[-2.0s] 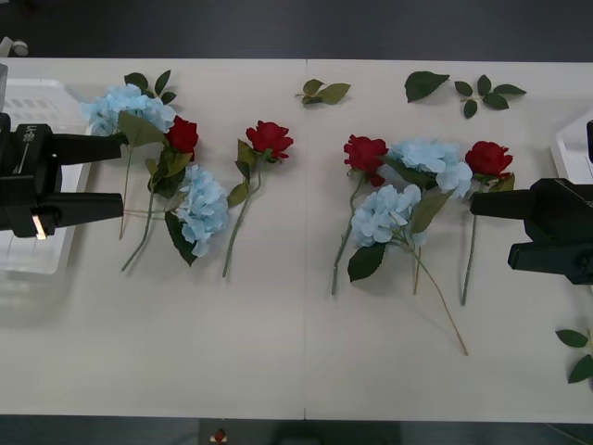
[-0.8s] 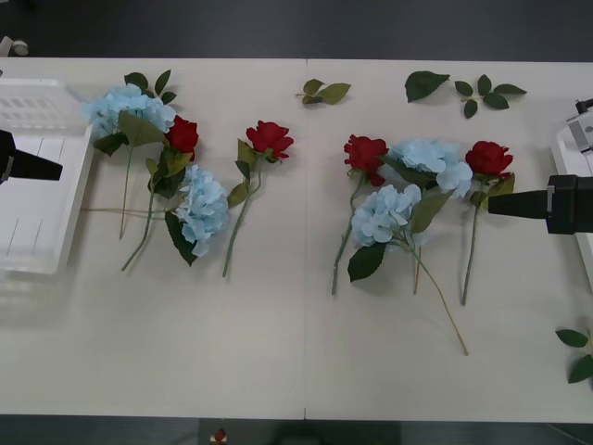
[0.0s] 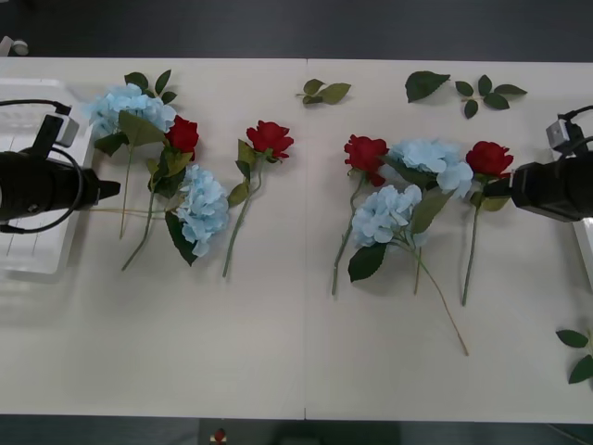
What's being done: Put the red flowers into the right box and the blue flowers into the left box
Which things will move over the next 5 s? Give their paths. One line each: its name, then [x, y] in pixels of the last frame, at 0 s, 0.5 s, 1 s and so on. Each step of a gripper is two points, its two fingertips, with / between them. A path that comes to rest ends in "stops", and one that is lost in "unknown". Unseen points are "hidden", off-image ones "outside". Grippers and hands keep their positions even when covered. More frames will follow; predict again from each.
blue hydrangea: [129, 132] [129, 132] [129, 132] [131, 133] [132, 133] [142, 133] [134, 109] [69, 68] [3, 62] [1, 113] [22, 156]
red rose: [485, 193] [485, 193] [484, 193] [484, 193] [483, 195] [483, 197] [513, 182] [556, 172] hidden hidden hidden
robot's left gripper: [115, 187]/[70, 174] [125, 165]/[79, 155] [130, 156]/[85, 146] [156, 171]/[112, 159] [150, 181]/[113, 170] [136, 179]/[134, 179] [142, 161]/[141, 161] [51, 119]/[51, 119] outside outside outside
robot's right gripper: [489, 193]/[533, 207] [471, 189]/[512, 204] [467, 192]/[511, 204] [463, 192]/[499, 200] [481, 192]/[481, 192] [480, 194]/[480, 194] [505, 176]/[505, 176] [583, 170]/[583, 170] outside outside outside

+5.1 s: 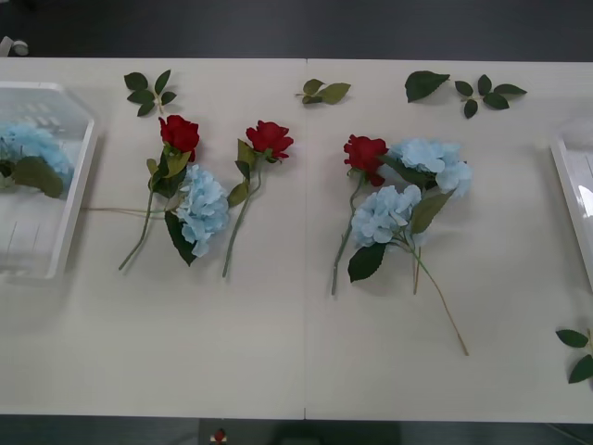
red rose: [168, 169] [168, 169] [168, 169] [168, 169] [165, 170] [160, 169] [160, 161] [154, 141] [148, 121] [142, 100] [210, 85]
robot's left gripper: outside outside [106, 151]/[61, 140] [182, 157]/[140, 140] [175, 171]/[134, 154] [166, 168]/[152, 162] [162, 157]/[161, 156] [96, 141]/[95, 141] [120, 133]/[120, 133] [158, 124]/[158, 123] [225, 111]/[225, 111]
robot's right gripper: outside outside [532, 180]/[587, 183] [471, 204]/[523, 207] [430, 208]/[479, 213] [409, 196]/[455, 206] [406, 196]/[452, 203] [400, 204]/[445, 212] [414, 169]/[460, 181] [464, 186]/[495, 177] [489, 248]/[490, 186]

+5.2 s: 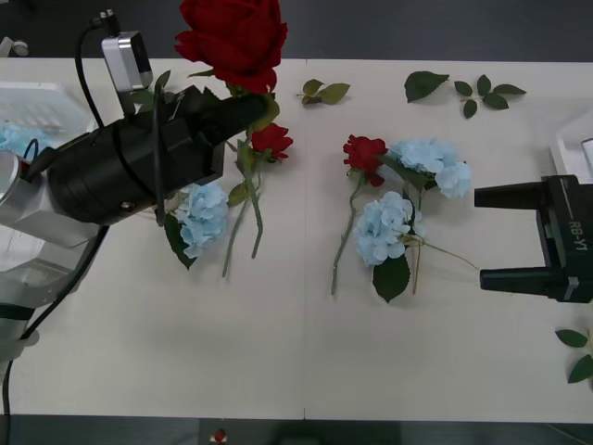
red rose: [237, 79] [286, 80] [300, 77] [305, 75] [310, 76] [310, 76] [310, 76] [312, 76] [349, 75] [423, 67] [535, 45]
robot's left gripper: [259, 99]/[259, 98] [321, 107]/[321, 106] [328, 88]/[328, 87] [334, 83]/[333, 83] [337, 85]/[337, 85] [337, 85]/[337, 85] [337, 85]/[337, 85] [331, 87]/[324, 82] [201, 145]/[204, 119] [122, 172]/[114, 147] [96, 181]/[81, 139]
robot's right gripper: [482, 271]/[477, 200] [401, 276]/[399, 211] [358, 270]/[361, 213] [323, 241]/[333, 187] [307, 227]/[318, 179] [287, 239]/[299, 190] [292, 217]/[296, 203] [294, 210]/[294, 209] [295, 204]/[295, 203] [385, 167]/[385, 166] [533, 139]/[533, 139]

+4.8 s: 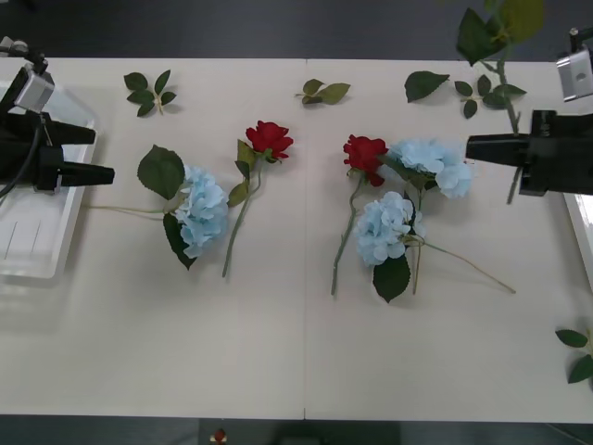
red rose: [501, 57] [587, 28] hidden hidden hidden hidden hidden hidden hidden hidden hidden
blue hydrangea: [180, 205] [180, 205] [180, 205] [180, 205] [180, 205] [180, 205] [180, 207] [184, 203] [172, 128] [91, 105] [29, 134]
robot's left gripper: [110, 172]/[94, 137] [82, 206]/[73, 157] [117, 225]/[106, 179] [147, 236]/[135, 193] [166, 238]/[153, 197] [169, 240]/[155, 199] [164, 229]/[159, 213] [166, 220]/[166, 219] [163, 163]/[162, 163] outside outside
robot's right gripper: [471, 144]/[471, 144] outside outside outside outside outside outside [558, 197]/outside [502, 264]/[512, 207] [454, 267]/[466, 217] [437, 226]/[465, 204]

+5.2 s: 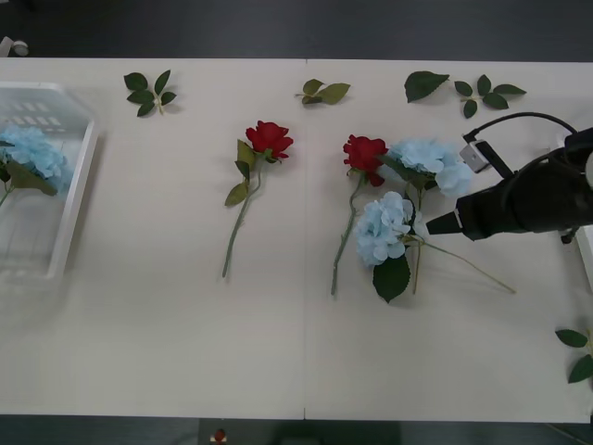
blue hydrangea: [4, 146] [11, 144] [19, 151] [23, 156] stops
blue hydrangea: [426, 183] [426, 183] [426, 183] [426, 183] [426, 183] [426, 183] [425, 183] [423, 183] [429, 173] [430, 132] [446, 109]
blue hydrangea: [399, 242] [399, 242] [399, 241] [400, 242] [401, 244] [401, 244] [401, 244] [401, 244] [401, 244] [399, 231] [397, 227]
robot's left gripper: outside outside outside outside [66, 151]/[39, 127] [183, 171]/[154, 148] [231, 195]/[204, 174] [259, 177]/[231, 159] [266, 180]/[238, 162] [259, 184]/[231, 165] [272, 186]/[245, 167]
robot's right gripper: [431, 226]/[463, 214] [418, 210]/[459, 213] [402, 212]/[446, 217] [405, 212]/[449, 218] [406, 208]/[447, 213] [400, 210]/[439, 215] [417, 212]/[424, 213] [421, 212]/[421, 213] [424, 205]/[424, 205] [433, 170]/[433, 170] [447, 155]/[447, 155]

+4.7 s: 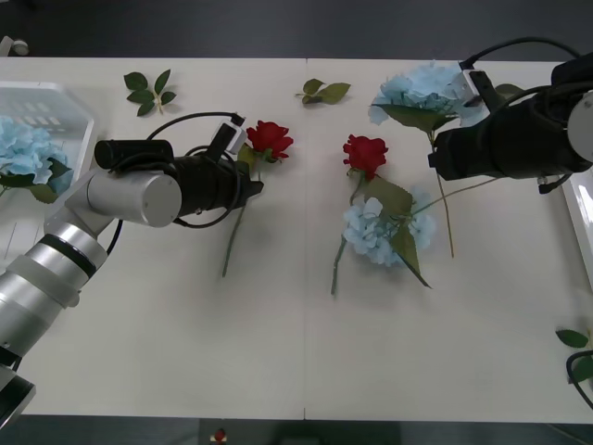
blue hydrangea: [431, 115] [456, 105] [488, 113] [483, 129] [406, 150] [344, 140] [312, 134] [301, 132] [300, 142] [198, 97] [55, 49]
blue hydrangea: [397, 225] [397, 228] [398, 230] [395, 235] [382, 246] [357, 266] [348, 272] stops
robot's left gripper: [260, 184]/[233, 166] [260, 174]/[235, 157] [188, 200]/[179, 170] [220, 243]/[219, 215] [282, 249]/[281, 222] [303, 242]/[300, 216] [345, 273]/[340, 243] [358, 251]/[355, 244] [356, 247]/[356, 247] [275, 214]/[275, 213] [71, 143]/[71, 143]
robot's right gripper: [433, 159]/[433, 159] [460, 160]/[460, 160] [478, 175]/[478, 175] [464, 194]/[464, 194] [390, 214]/[390, 214] [329, 223]/[329, 223] [301, 199]/[301, 199] [297, 204]/[297, 204] [297, 206]/[298, 202] [290, 224]/[304, 187] [333, 203]/[347, 169]

